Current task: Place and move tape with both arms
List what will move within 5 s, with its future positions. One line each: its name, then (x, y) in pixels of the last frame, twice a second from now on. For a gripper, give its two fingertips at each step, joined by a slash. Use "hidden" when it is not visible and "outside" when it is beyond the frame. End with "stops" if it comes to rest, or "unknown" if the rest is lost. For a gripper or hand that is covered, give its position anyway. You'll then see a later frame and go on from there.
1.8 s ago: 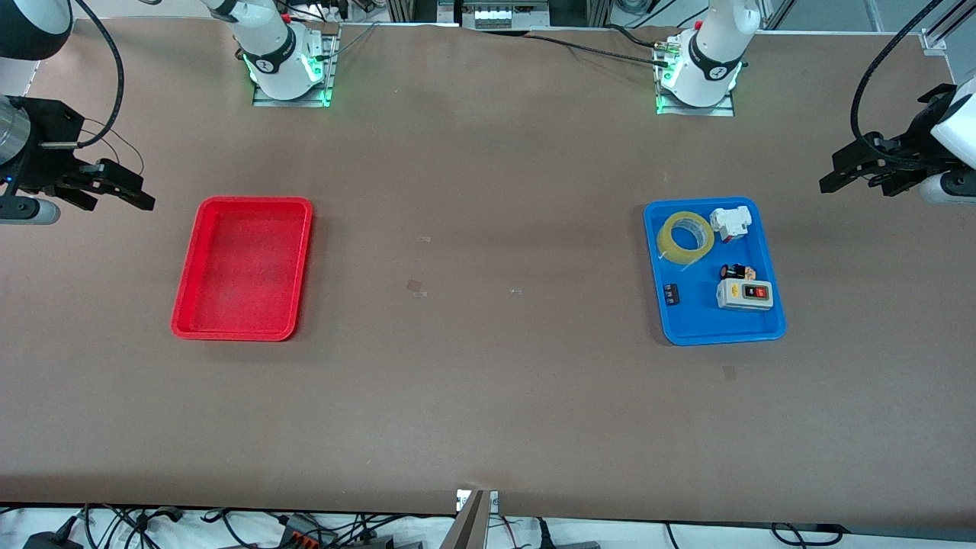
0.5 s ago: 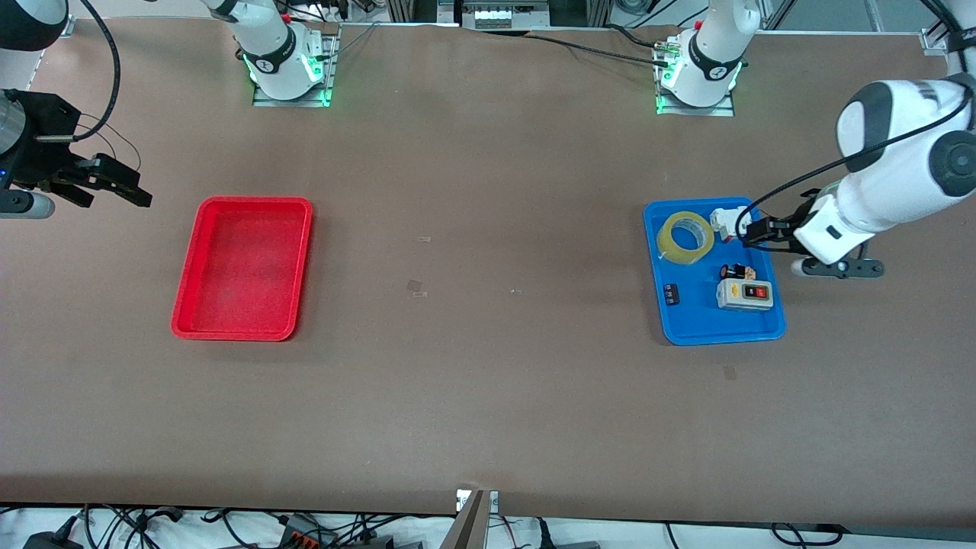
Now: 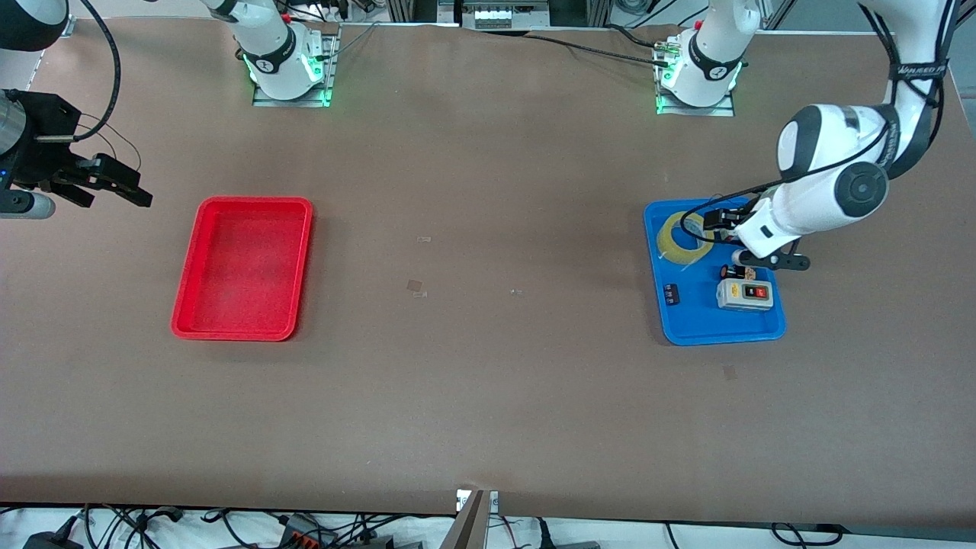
yellow tape roll: (685, 238) (685, 238) (683, 237) (684, 238) (646, 254) (528, 257) (477, 246) stops
robot's left gripper: (709, 226)/(751, 229) (692, 226)/(730, 230) (688, 231)/(720, 233) (703, 232)/(712, 232) (676, 249)/(685, 247) (542, 251)/(550, 248) (484, 236)/(495, 232) (489, 261)/(528, 246) (598, 276)/(641, 255) (705, 234)/(756, 228) (803, 188)/(862, 200)
robot's right gripper: (81, 196)/(139, 198) (85, 194)/(142, 196) (85, 194)/(142, 196) (85, 194)/(142, 196) (85, 194)/(142, 195) (87, 195)/(143, 197) (91, 203)/(147, 205) (93, 208)/(149, 210) (217, 253)/(265, 245) (355, 271)/(400, 264) (426, 258)/(467, 254)

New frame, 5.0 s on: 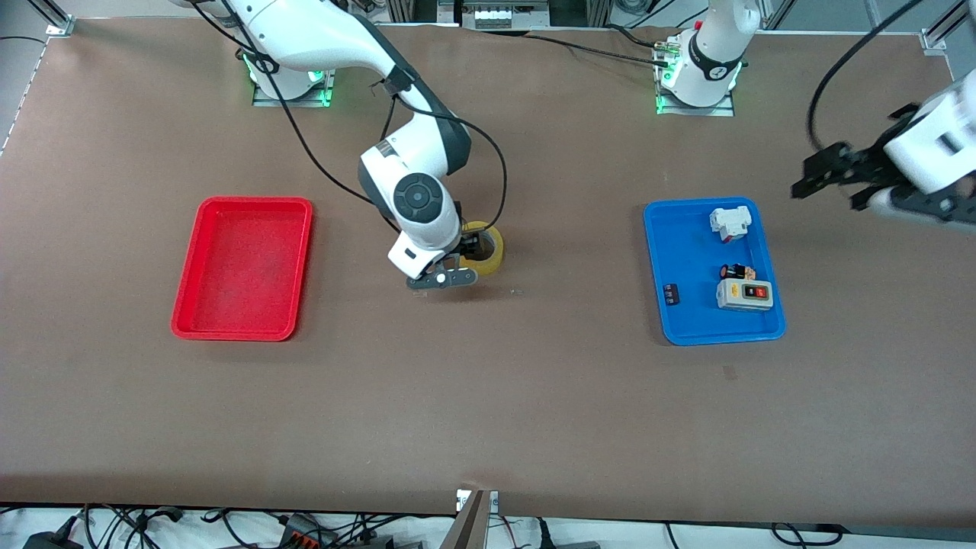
yellow tape roll: (479, 247) (479, 247) (477, 251) (475, 255) (422, 258) (330, 260) (252, 262) stops
robot's left gripper: (803, 188)/(862, 200) (883, 137)/(950, 148) (880, 133)/(948, 145) (868, 133)/(936, 146) (866, 133)/(933, 147) (859, 135)/(925, 149) (845, 167)/(913, 181) (838, 183)/(906, 197) (821, 175)/(889, 191) (837, 161)/(908, 176) (845, 144)/(917, 158)
robot's right gripper: (426, 258)/(467, 254) (427, 249)/(468, 245) (437, 247)/(475, 243) (452, 248)/(461, 247) (365, 264)/(375, 264) (203, 262)/(213, 263) (224, 258)/(233, 258) (170, 256)/(212, 258) (87, 234)/(142, 235) (50, 253)/(110, 255) (54, 262)/(114, 264)

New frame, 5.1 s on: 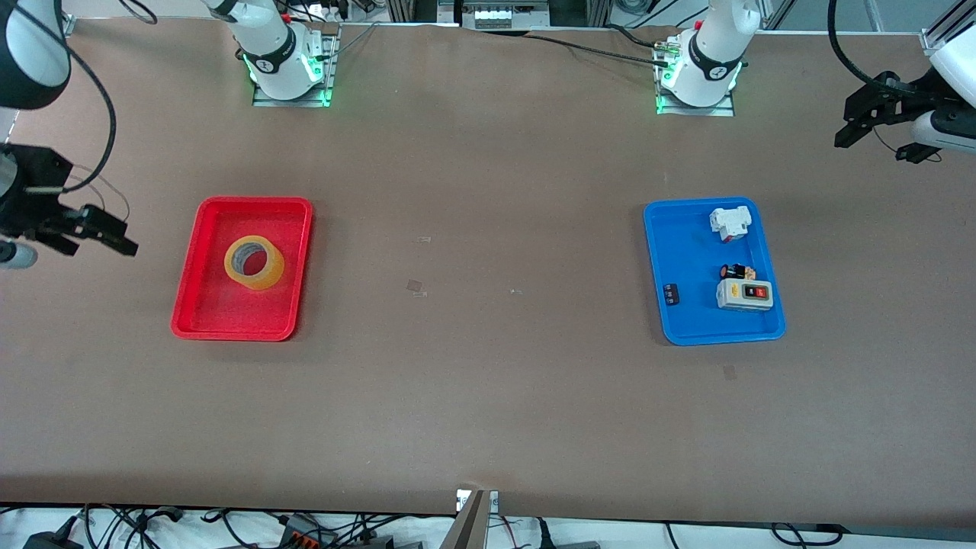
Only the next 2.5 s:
robot's left gripper: (845, 137)/(918, 152) (833, 148)/(901, 163) (836, 152)/(904, 161) (847, 166)/(914, 172) (847, 175)/(912, 181) (845, 175)/(910, 181)
robot's right gripper: (66, 246)/(124, 248) (72, 213)/(130, 215) (78, 207)/(135, 209) (73, 204)/(130, 206) (71, 195)/(129, 196) (67, 187)/(125, 188)

